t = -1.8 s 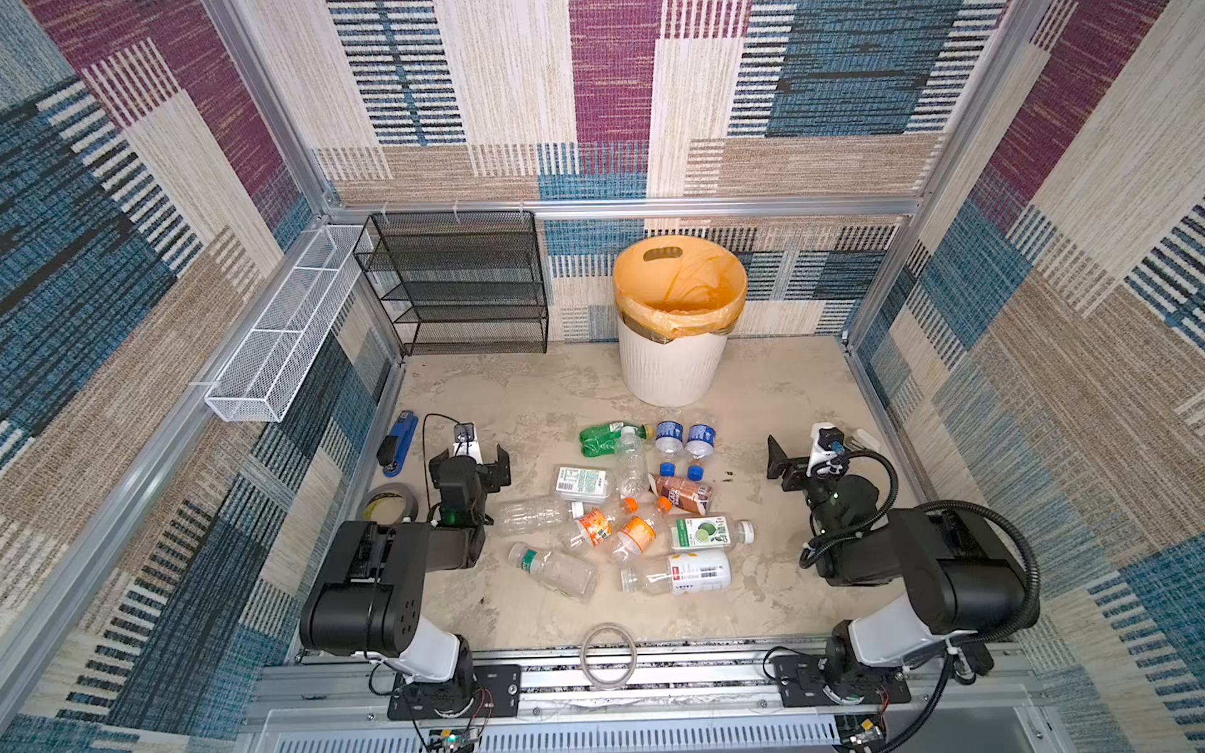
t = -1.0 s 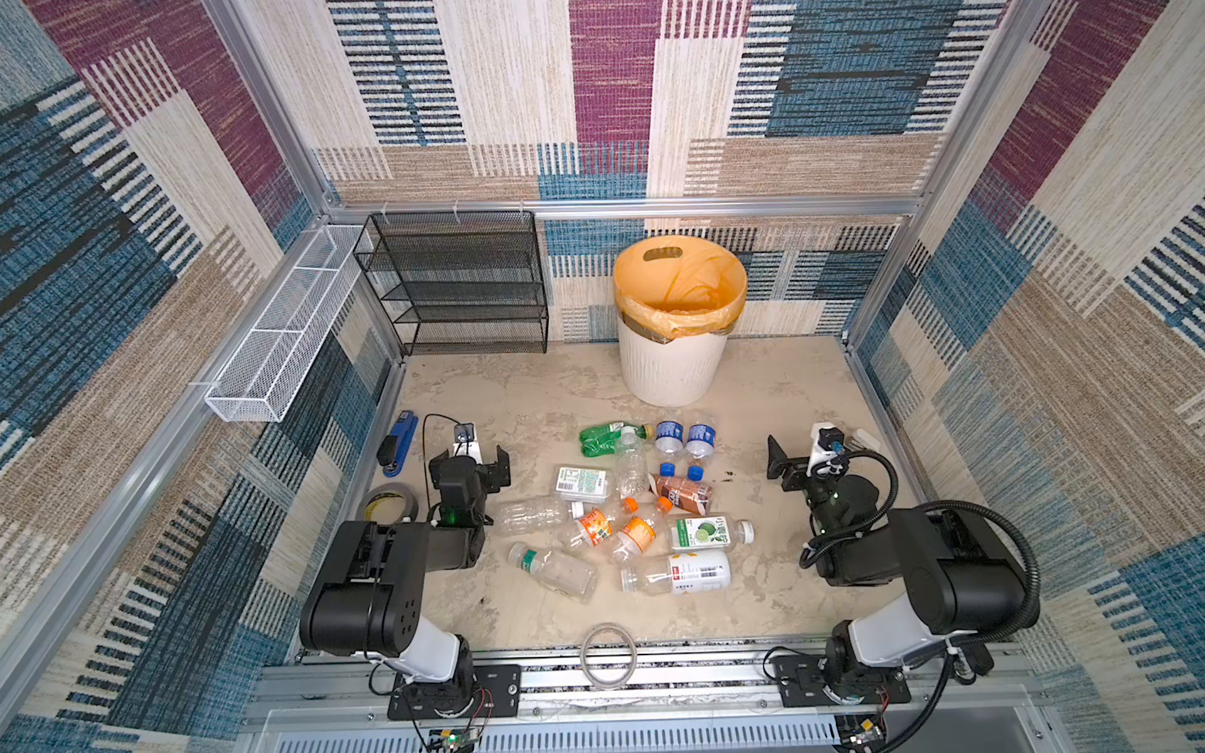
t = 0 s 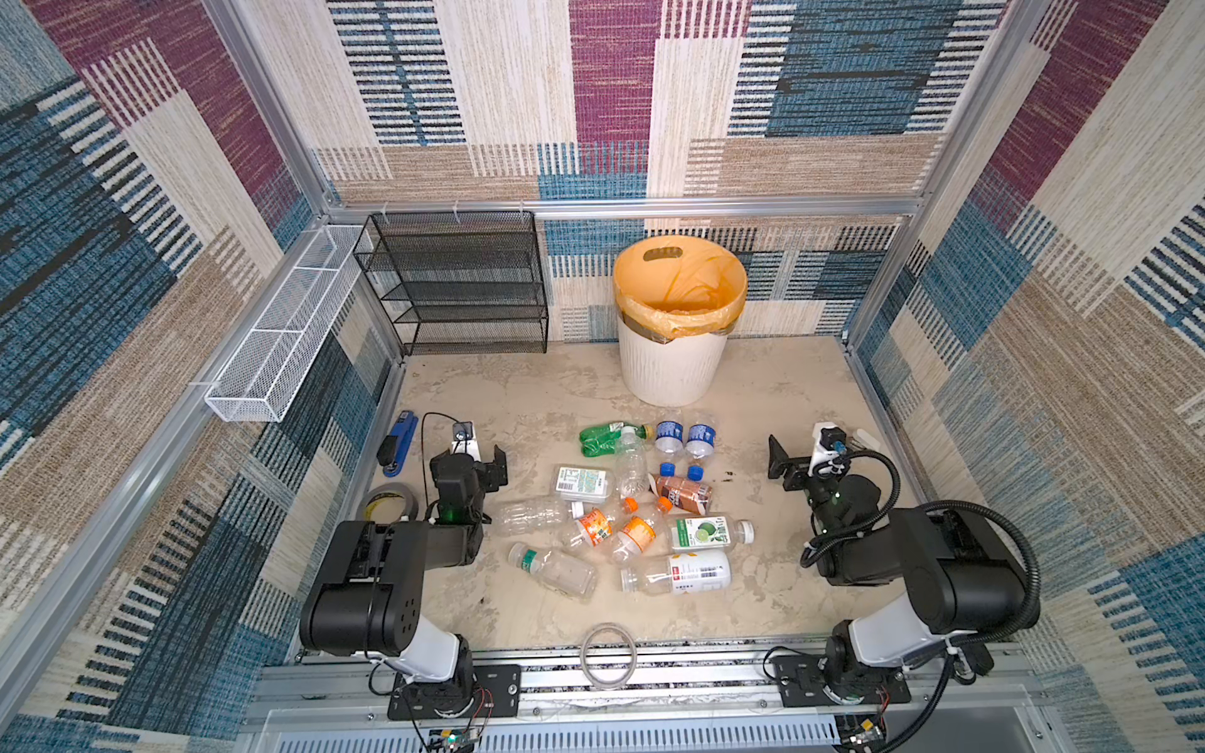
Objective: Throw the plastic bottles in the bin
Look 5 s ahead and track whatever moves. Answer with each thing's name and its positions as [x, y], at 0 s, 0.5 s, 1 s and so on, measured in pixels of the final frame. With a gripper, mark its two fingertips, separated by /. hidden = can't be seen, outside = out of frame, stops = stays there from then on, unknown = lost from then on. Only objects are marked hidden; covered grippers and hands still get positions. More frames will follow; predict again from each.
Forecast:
blue-label water bottle: [699, 446] [699, 446] [699, 446] [699, 446] [707, 445] [715, 433] [730, 405] [795, 305] [834, 245] hidden hidden
left gripper: [497, 444]/[456, 444] [485, 393]/[444, 393] [497, 390]/[463, 388] [518, 409]/[486, 407] [521, 409]/[489, 407] [522, 409]/[490, 407] [523, 410]/[491, 407] [542, 421]/[510, 414] [563, 430]/[531, 420] [593, 434]/[562, 427] [635, 442]/[602, 436]
right gripper: [772, 435]/[813, 439] [767, 400]/[804, 401] [727, 403]/[761, 399] [695, 427]/[721, 420] [693, 432]/[721, 425] [699, 420]/[727, 416] [716, 393]/[746, 390] [772, 300]/[821, 307] [758, 232]/[814, 235] [712, 253]/[760, 247] [762, 345]/[801, 347]

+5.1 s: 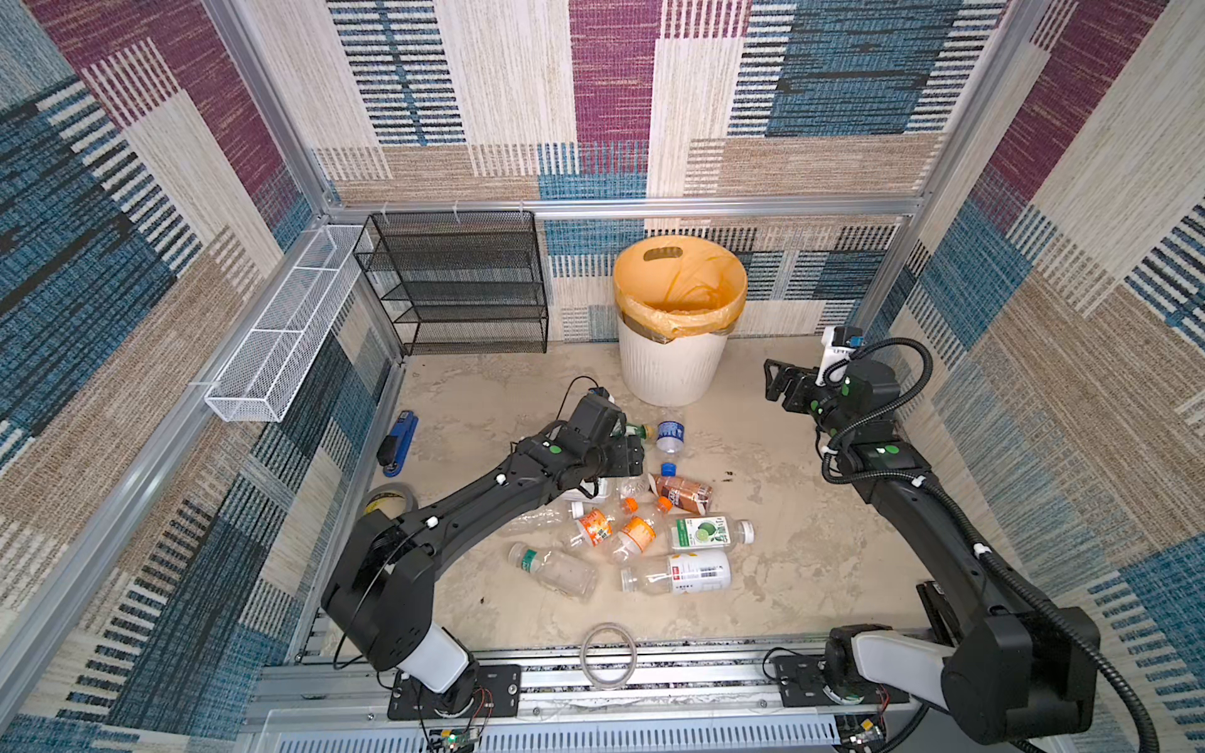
clear bottle with white cap: [631, 463] [631, 463] [634, 459] [630, 440] [616, 386] [623, 308] [676, 275] hidden hidden hidden hidden
left gripper: [644, 444]/[610, 439] [651, 454]/[618, 450] [651, 452]/[622, 449] [644, 440]/[617, 435] [632, 401]/[600, 396] [643, 330]/[602, 326] [672, 285]/[640, 280] [617, 310]/[572, 307] [552, 381]/[512, 377] [543, 407]/[507, 399] [546, 409]/[511, 401]
right gripper: [766, 361]/[804, 363] [764, 369]/[802, 371] [762, 372]/[799, 372] [755, 389]/[792, 387] [749, 408]/[785, 403] [746, 415]/[779, 409] [725, 417]/[759, 411] [700, 422]/[732, 415] [664, 428]/[693, 421] stops

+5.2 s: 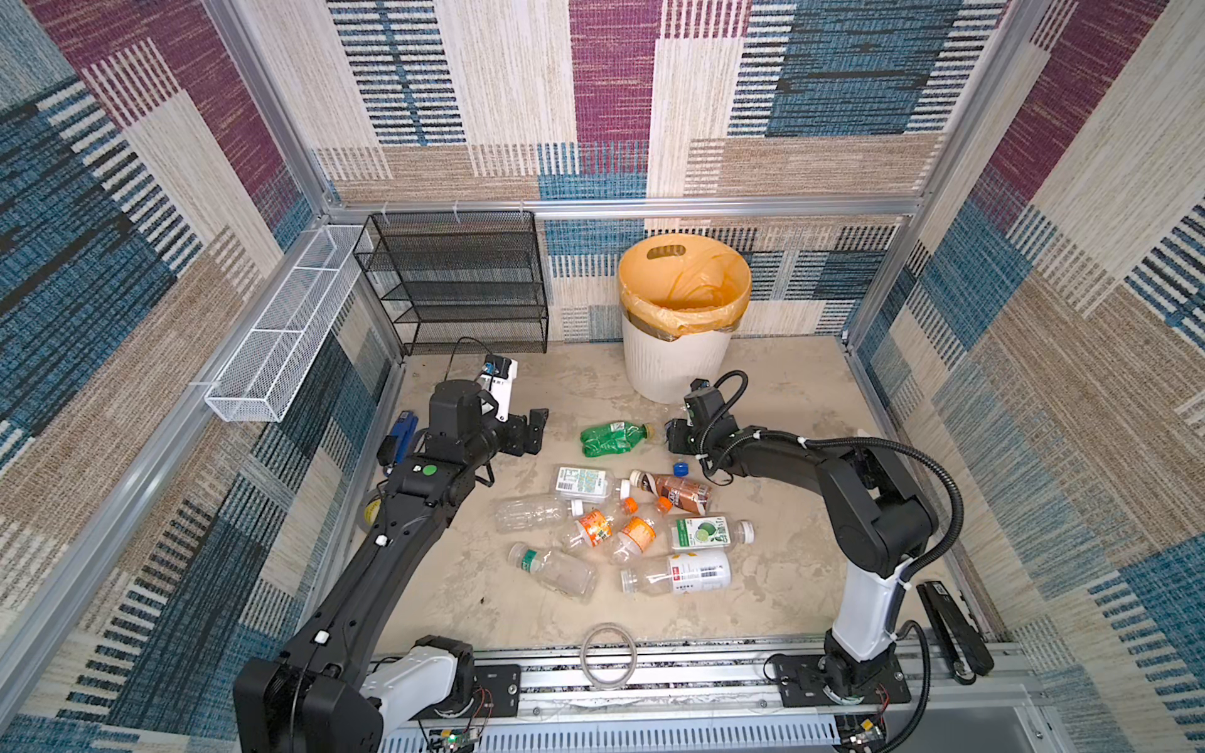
blue-label water bottle: [680, 439] [694, 432] [739, 387] [831, 310] hidden hidden hidden hidden hidden hidden hidden
left gripper: [548, 410]/[512, 401] [550, 411]/[514, 403] [552, 414]/[516, 405] [557, 416]/[522, 406] [572, 426]/[537, 412] [593, 443]/[560, 422] [629, 510]/[611, 476] [671, 594]/[671, 552] [695, 606]/[687, 563] [697, 604]/[687, 567] [694, 594]/[685, 559]
right gripper: [666, 431]/[693, 424] [682, 423]/[707, 417] [727, 384]/[756, 381] [810, 323]/[857, 325] [807, 279]/[857, 281] [767, 275]/[813, 276] [752, 363]/[791, 362] [748, 400]/[784, 397] stops

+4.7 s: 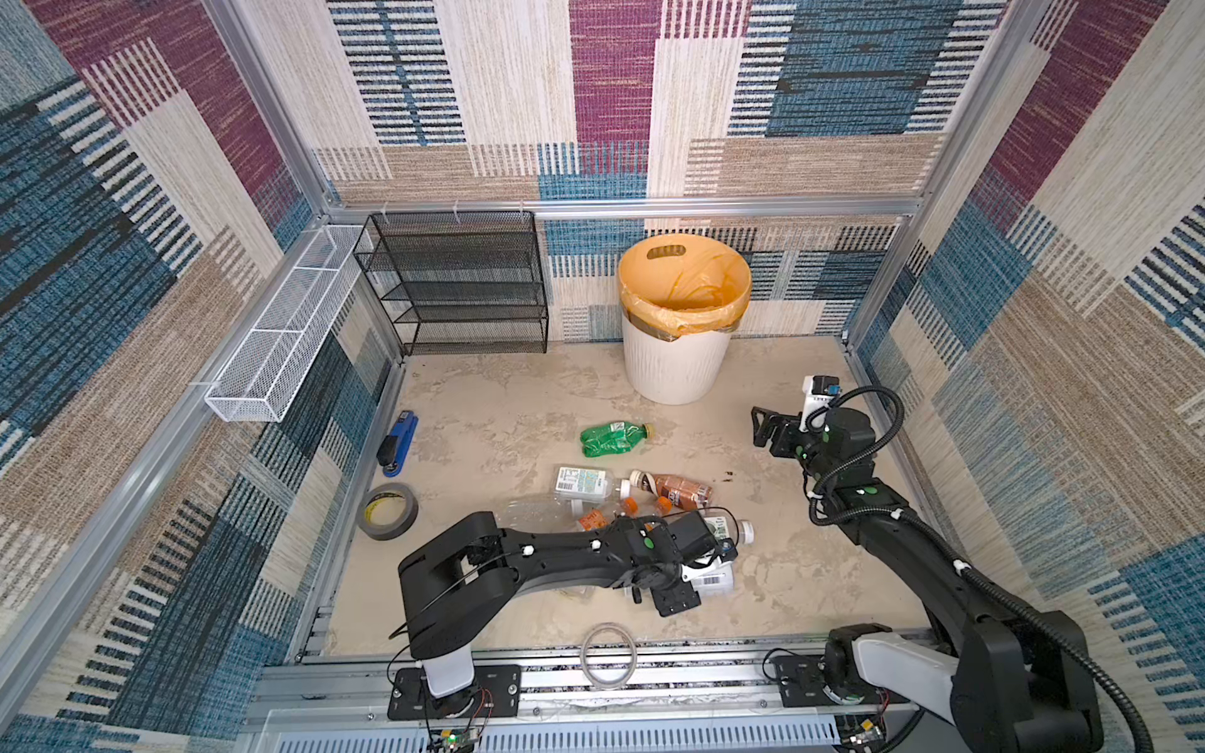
white-label bottle: [683, 578] [687, 567] [670, 474] [657, 330] [674, 253] [691, 294] [678, 303] stops
left gripper: [697, 602]/[687, 567] [693, 589]/[683, 553] [682, 490]/[656, 460] [675, 346]/[638, 329] [693, 247]/[649, 242] [677, 279]/[634, 272] [612, 331]/[573, 323] [594, 368]/[559, 358] [580, 397]/[548, 386] stops
right gripper: [751, 407]/[787, 405] [753, 409]/[789, 405] [754, 409]/[790, 405] [753, 408]/[790, 406] [753, 410]/[792, 410] [745, 425]/[783, 422] [722, 448]/[757, 437] [691, 466]/[717, 450] [668, 484]/[686, 463] [670, 490]/[688, 470] [673, 479]/[691, 459]

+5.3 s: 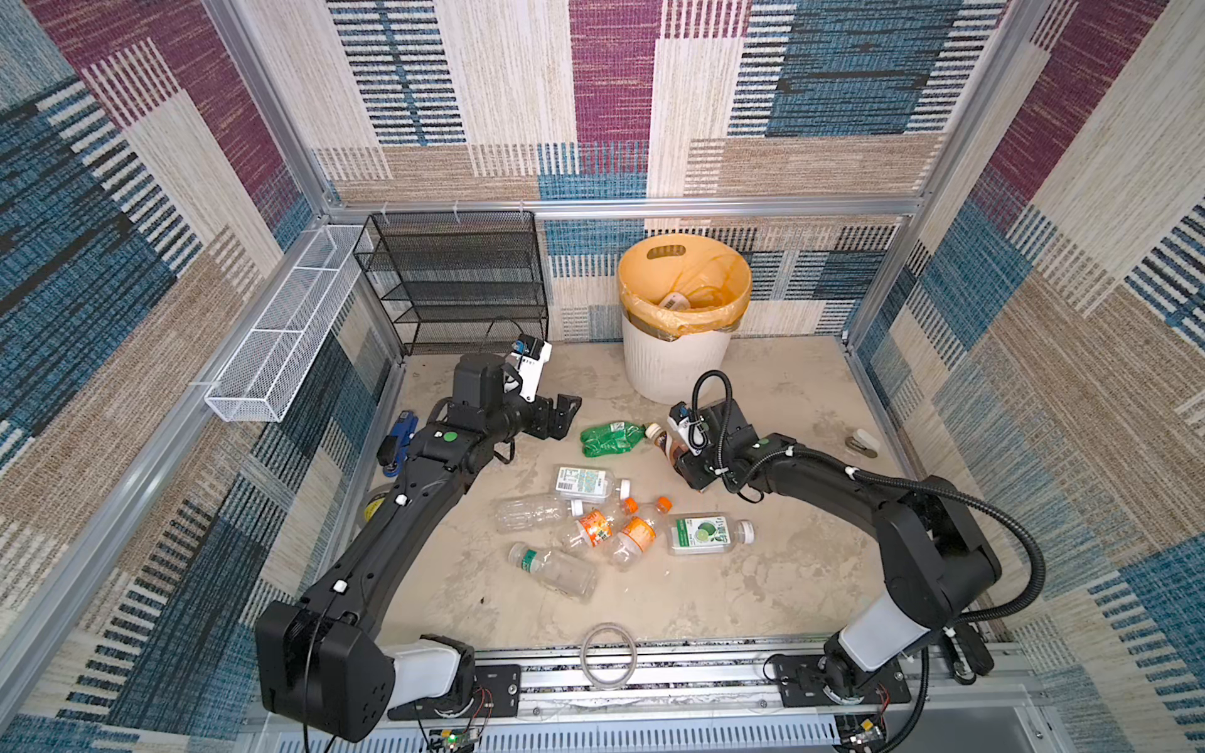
brown coffee bottle: [678, 456] [730, 395] [801, 365] [804, 264] [780, 179] hidden hidden hidden hidden hidden hidden
left gripper: [582, 397]/[550, 386] [584, 404]/[552, 392] [587, 409]/[554, 396] [590, 408]/[556, 396] [594, 407]/[560, 396] [603, 414]/[572, 401] [618, 436]/[601, 414] [625, 450]/[614, 422] [627, 452]/[616, 426] [628, 446]/[616, 424] [624, 433]/[608, 411]
right gripper: [676, 469]/[693, 448] [718, 406]/[747, 397] [781, 376]/[819, 380] [781, 279]/[827, 278] [745, 215]/[798, 208] [741, 270]/[794, 266] [780, 362]/[826, 369] [782, 383]/[827, 389] [781, 390]/[825, 395] [779, 391]/[823, 397] [772, 396]/[816, 401]

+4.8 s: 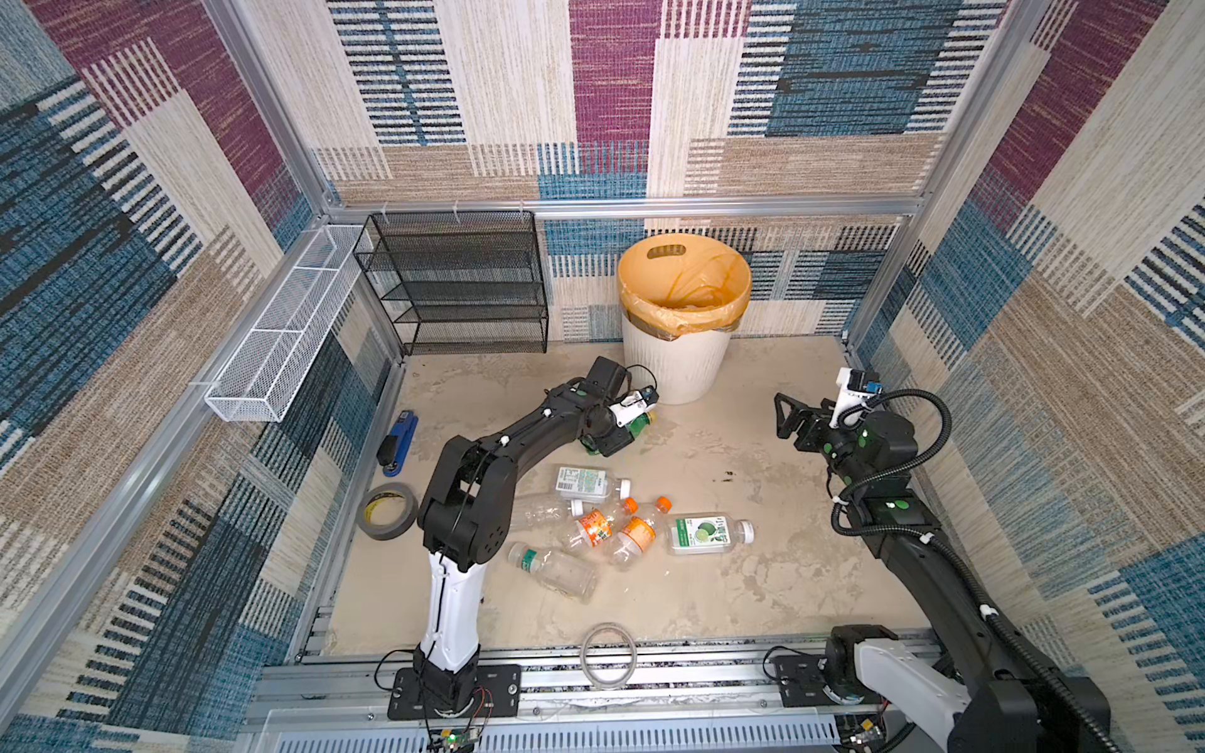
green soda bottle: [618, 431] [610, 407] [578, 373] [659, 305] [689, 289] [682, 303] stops
left gripper: [629, 442]/[616, 420] [618, 422]/[599, 401] [601, 384]/[561, 373] [662, 284]/[620, 283] [667, 256]/[624, 256] [596, 323]/[556, 318] [549, 377]/[514, 371] [544, 386]/[511, 380] stops
right gripper: [776, 393]/[821, 399] [768, 399]/[810, 403] [763, 409]/[804, 412] [760, 417]/[800, 420] [745, 426]/[783, 425] [713, 456]/[751, 445] [683, 500]/[718, 481] [664, 519]/[696, 497] [667, 532]/[693, 504] [691, 558]/[706, 520] [702, 559]/[714, 520]

